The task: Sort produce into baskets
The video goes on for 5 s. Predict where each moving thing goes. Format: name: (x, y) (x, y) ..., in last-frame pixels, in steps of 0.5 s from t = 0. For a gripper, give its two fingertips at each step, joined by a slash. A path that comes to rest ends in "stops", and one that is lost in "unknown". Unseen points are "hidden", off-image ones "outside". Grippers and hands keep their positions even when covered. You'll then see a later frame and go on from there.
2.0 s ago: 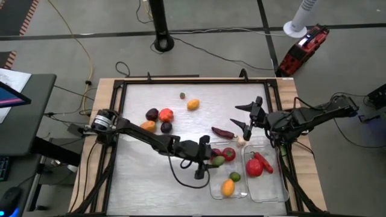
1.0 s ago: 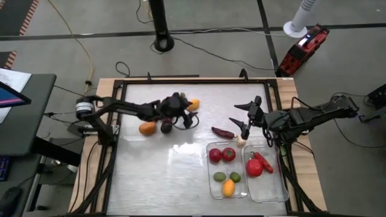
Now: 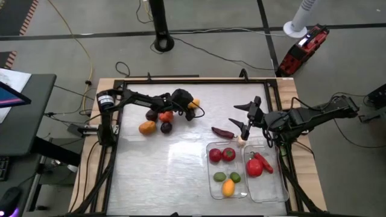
yellow lemon: (194, 104) (199, 114) (213, 152) (230, 169) stops
green lime: (235, 177) (235, 177) (235, 177) (236, 180) (237, 186) stops
dark red chili pepper: (223, 133) (223, 133) (223, 133) (223, 133) (223, 133) (223, 133) (223, 133) (223, 133) (224, 126) (228, 134) (242, 148)
robot's left gripper: (191, 101)/(196, 108) (199, 114)/(200, 121) (213, 144)/(213, 155) (219, 135)/(218, 149) (205, 119)/(204, 129) (211, 122)/(209, 132) (216, 123)/(215, 132) (217, 128)/(215, 137) (217, 128)/(216, 130) (220, 129)/(219, 131) (234, 145)/(233, 147)

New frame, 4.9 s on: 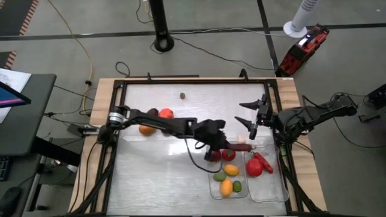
dark red chili pepper: (239, 147) (255, 151) (258, 154) stops
small dark eggplant: (166, 127) (166, 127) (166, 127) (166, 127) (166, 127) (166, 127) (166, 127) (167, 127) (178, 129) (200, 137) (231, 148)
robot's left gripper: (230, 144)/(229, 147) (245, 148)/(244, 151) (241, 151)/(237, 160) (236, 156)/(232, 163) (220, 145)/(219, 152) (184, 130)/(185, 136) (168, 121)/(172, 131) (165, 121)/(170, 131) (173, 124)/(177, 132) (203, 130)/(204, 141) (240, 143)/(239, 154)

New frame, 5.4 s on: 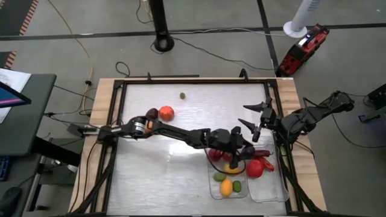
orange-brown potato: (147, 127) (147, 127) (147, 127) hidden hidden hidden (145, 127) (146, 127) (168, 133) (202, 145) (223, 149)
robot's left gripper: (253, 146)/(253, 157) (254, 145)/(254, 160) (249, 145)/(247, 159) (210, 121)/(212, 131) (173, 114)/(177, 122) (157, 123)/(162, 132) (146, 120)/(152, 131) (145, 125)/(150, 133) (170, 131)/(173, 139) (205, 142)/(205, 152) (226, 145)/(226, 156)

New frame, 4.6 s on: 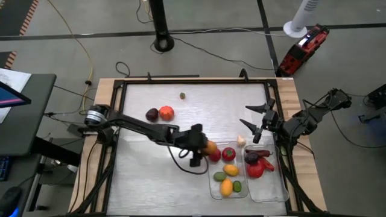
orange-brown potato: (209, 148) (227, 149) (242, 149) (246, 149) (245, 145) (242, 131) (242, 124) (243, 126) (247, 132) (253, 138) (258, 145)
robot's left gripper: (211, 143)/(210, 153) (229, 145)/(229, 155) (244, 146)/(244, 157) (252, 145)/(251, 156) (247, 139)/(246, 150) (243, 124)/(242, 134) (242, 117)/(242, 126) (243, 118)/(243, 127) (247, 123)/(247, 131) (247, 124)/(246, 136) (243, 129)/(242, 139)
robot's right gripper: (240, 120)/(246, 107) (240, 120)/(246, 107) (240, 120)/(246, 107) (240, 119)/(247, 106) (241, 126)/(245, 112) (246, 127)/(250, 115) (245, 130)/(251, 120) (238, 130)/(245, 118) (235, 132)/(242, 120) (236, 134)/(242, 124) (246, 143)/(250, 134)

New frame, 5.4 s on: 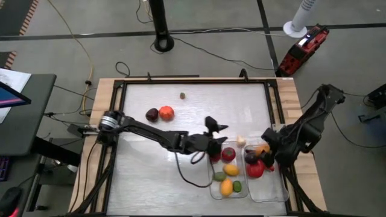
orange-brown potato: (262, 150) (263, 171) (262, 189) (259, 191) stops
small red-orange pumpkin: (166, 113) (166, 113) (166, 113) (166, 113) (168, 113) (183, 121) (205, 132) (227, 143) (244, 149) (251, 152) (254, 152)
robot's left gripper: (228, 126)/(227, 136) (191, 116)/(193, 128) (170, 104)/(173, 114) (169, 104)/(173, 116) (167, 108)/(169, 116) (189, 120)/(191, 130) (212, 125)/(212, 137) (235, 139)/(234, 151) (254, 147)/(252, 158) (260, 144)/(259, 156) (264, 147)/(261, 159)
robot's right gripper: (256, 157)/(263, 149) (259, 163)/(270, 154) (249, 148)/(258, 138) (248, 147)/(257, 137) (248, 147)/(257, 137) (245, 138)/(254, 126) (239, 142)/(247, 128) (245, 129)/(254, 116) (252, 128)/(260, 112) stops

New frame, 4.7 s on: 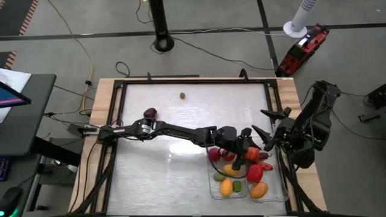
small red-orange pumpkin: (252, 154) (255, 150) (254, 150) (256, 150) (267, 162) stops
robot's left gripper: (262, 150)/(258, 162) (264, 145)/(262, 157) (262, 144)/(260, 156) (260, 145)/(258, 159) (260, 139)/(257, 154) (254, 130)/(252, 145) (247, 130)/(245, 141) (209, 106)/(211, 116) (185, 91)/(189, 97) (184, 89)/(190, 97) (180, 90)/(186, 97)

